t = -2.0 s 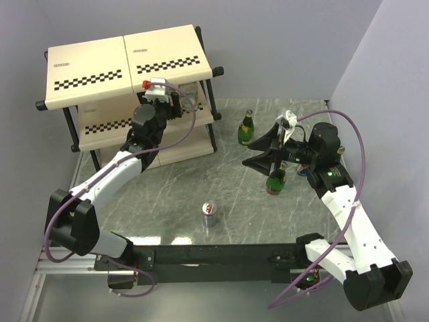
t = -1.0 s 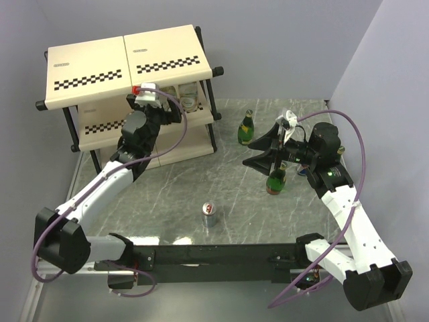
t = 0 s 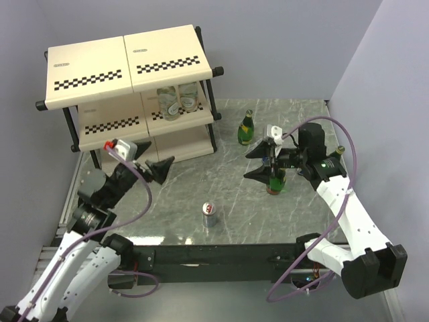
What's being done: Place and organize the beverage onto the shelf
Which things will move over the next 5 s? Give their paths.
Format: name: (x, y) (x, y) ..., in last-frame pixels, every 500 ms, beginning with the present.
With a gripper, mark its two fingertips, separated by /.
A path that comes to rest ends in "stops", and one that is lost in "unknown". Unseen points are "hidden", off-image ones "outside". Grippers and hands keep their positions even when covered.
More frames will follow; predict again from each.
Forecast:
silver and blue drink can: (210, 214) (210, 214) (210, 214) (210, 214) (211, 212) (212, 207) (215, 191) (217, 174) (215, 164) (213, 161) (215, 165)
robot's left gripper: (151, 142)/(173, 156) (159, 159)/(178, 175) (156, 162)/(176, 175) (152, 160)/(173, 173) (152, 160)/(172, 173) (160, 162)/(178, 179) (194, 165)/(206, 183) (196, 158)/(210, 175) (198, 158)/(212, 175) (198, 156)/(213, 172) (186, 155)/(203, 170)
robot's right gripper: (244, 175)/(246, 157) (253, 198)/(249, 179) (232, 216)/(222, 198) (216, 218)/(207, 201) (212, 218)/(205, 204) (214, 201)/(211, 188) (221, 176)/(224, 163) (219, 165)/(225, 154) (214, 159)/(222, 150) (209, 156)/(219, 149) (211, 160)/(221, 152)

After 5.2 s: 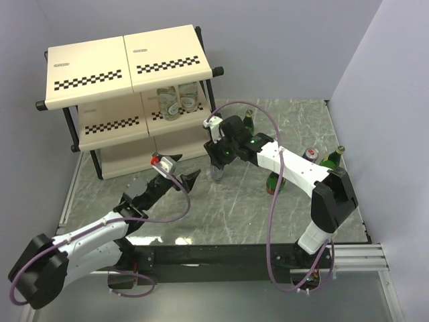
silver and blue drink can: (217, 167) (214, 171) (208, 171) (204, 167) (202, 166) (200, 166) (200, 166) (197, 168) (173, 153) (166, 150) (161, 149)
robot's left gripper: (182, 155)/(200, 170) (183, 163)/(199, 177) (193, 163)/(208, 178) (196, 161)/(210, 174) (197, 160)/(210, 174) (199, 157)/(211, 170) (202, 158)/(211, 168) (194, 168)/(203, 176) (170, 154)/(182, 158) (155, 151)/(167, 152) (154, 146)/(166, 147)
robot's right gripper: (212, 163)/(222, 155) (210, 167)/(219, 158) (203, 169)/(210, 158) (202, 165)/(210, 156) (201, 162)/(209, 153) (199, 164)/(208, 154) (199, 163)/(208, 153) (205, 154)/(217, 139) (226, 162)/(234, 148) (228, 160)/(235, 145) (231, 159)/(238, 143)

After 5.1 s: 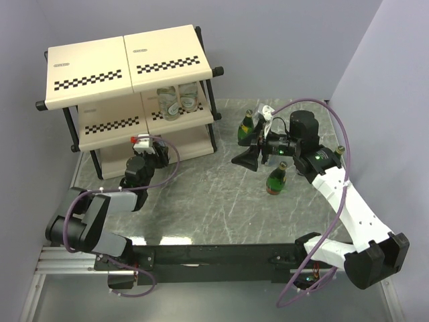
robot's left gripper: (155, 147)/(167, 147) (154, 144)/(166, 143) (146, 150)/(158, 147) (143, 150)/(154, 146) (141, 149)/(151, 144) (142, 145)/(153, 140) (141, 143)/(152, 137) (140, 145)/(150, 139) stops

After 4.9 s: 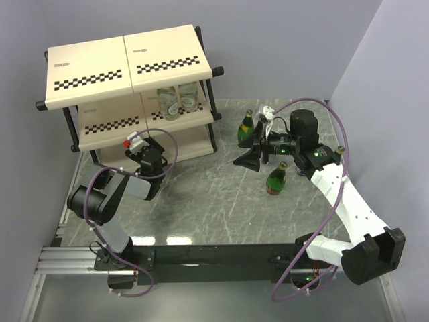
robot's left gripper: (139, 147)/(151, 138) (139, 148)/(154, 138) (138, 150)/(157, 139) (138, 151)/(157, 141) (139, 151)/(158, 141) (140, 151)/(159, 141) (140, 152)/(159, 141) (141, 152)/(160, 141) (141, 153)/(160, 142) stops

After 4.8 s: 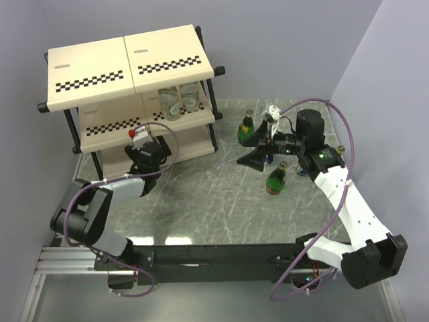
silver and blue drink can: (269, 153) (269, 153) (269, 153) (269, 153) (269, 153) (269, 153) (269, 153) (269, 153) (267, 153) (265, 154) (250, 159)
robot's left gripper: (142, 152)/(162, 144) (142, 152)/(162, 144) (148, 155)/(169, 148) (147, 158)/(168, 150) (150, 163)/(171, 156) (161, 161)/(181, 158) (162, 168)/(181, 170) (162, 184)/(180, 186) (162, 182)/(179, 186) (167, 181)/(184, 185) (179, 169)/(196, 177)
robot's right gripper: (237, 160)/(241, 144) (237, 160)/(241, 144) (237, 160)/(241, 144) (237, 160)/(241, 144) (237, 160)/(242, 143) (250, 148)/(258, 133) (264, 140)/(277, 129) (266, 149)/(279, 140) (266, 149)/(279, 141) (265, 146)/(275, 140) (249, 152)/(257, 144)

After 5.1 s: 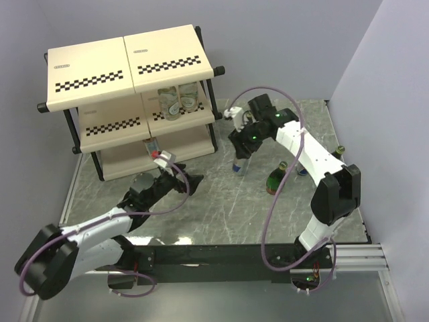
silver and blue drink can: (241, 162) (223, 180) (218, 178) (218, 175) (214, 179) (208, 183) (183, 178) (150, 169) (142, 166) (137, 162) (134, 160)
robot's left gripper: (186, 165)/(202, 175) (204, 163)/(220, 178) (212, 166)/(226, 182) (218, 166)/(226, 176) (216, 167)/(224, 176) (205, 179)/(214, 187) (182, 174)/(193, 179) (146, 168)/(159, 166) (136, 166)/(149, 163) (131, 161)/(144, 158) (127, 159)/(139, 155)
robot's right gripper: (238, 157)/(245, 148) (219, 174)/(224, 164) (215, 172)/(221, 162) (215, 171)/(221, 161) (213, 172)/(219, 161) (213, 165)/(220, 153) (233, 165)/(239, 155) stops

